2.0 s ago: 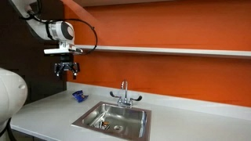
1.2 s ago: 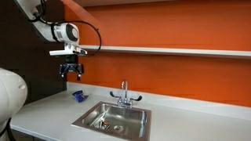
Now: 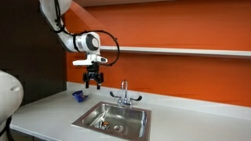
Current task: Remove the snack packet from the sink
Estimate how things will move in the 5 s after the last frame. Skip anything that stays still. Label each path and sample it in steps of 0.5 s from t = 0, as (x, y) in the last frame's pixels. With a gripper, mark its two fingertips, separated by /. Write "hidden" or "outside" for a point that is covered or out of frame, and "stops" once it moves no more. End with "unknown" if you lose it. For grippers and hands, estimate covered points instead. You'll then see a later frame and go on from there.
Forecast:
gripper: (99, 89)/(88, 88) (104, 97)/(94, 96) (106, 104)/(95, 103) (105, 111)/(95, 110) (104, 117)/(94, 115) (104, 122)/(95, 119) (106, 124)/(96, 121) (106, 125)/(97, 122) (106, 125)/(97, 122) (106, 126)/(97, 123) (107, 127)/(98, 125)

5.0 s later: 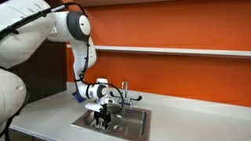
black and orange snack packet: (103, 125) (103, 125) (104, 126) (104, 126) (105, 123) (104, 118) (103, 113) (101, 109) (95, 106) (85, 104) (74, 106)
gripper: (107, 127)/(98, 125) (107, 127)/(99, 125) (105, 127)/(102, 126) (104, 126)/(103, 126) (105, 124)/(104, 124) (106, 118)/(106, 118) (104, 113)/(103, 113) (101, 108)/(101, 108) (96, 105)/(96, 105) (87, 103)/(86, 103) (73, 104)/(72, 104)

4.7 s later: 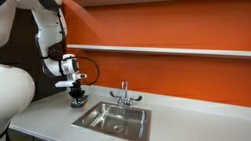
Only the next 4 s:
black and orange snack packet: (79, 104) (69, 108) (69, 109) stops
gripper: (80, 103)/(79, 103) (69, 107)/(68, 107) (70, 109)/(66, 109) (73, 107)/(63, 108) (74, 104)/(62, 105) (76, 98)/(65, 99) (87, 97)/(78, 97) (93, 101)/(85, 100) (94, 103)/(86, 101)

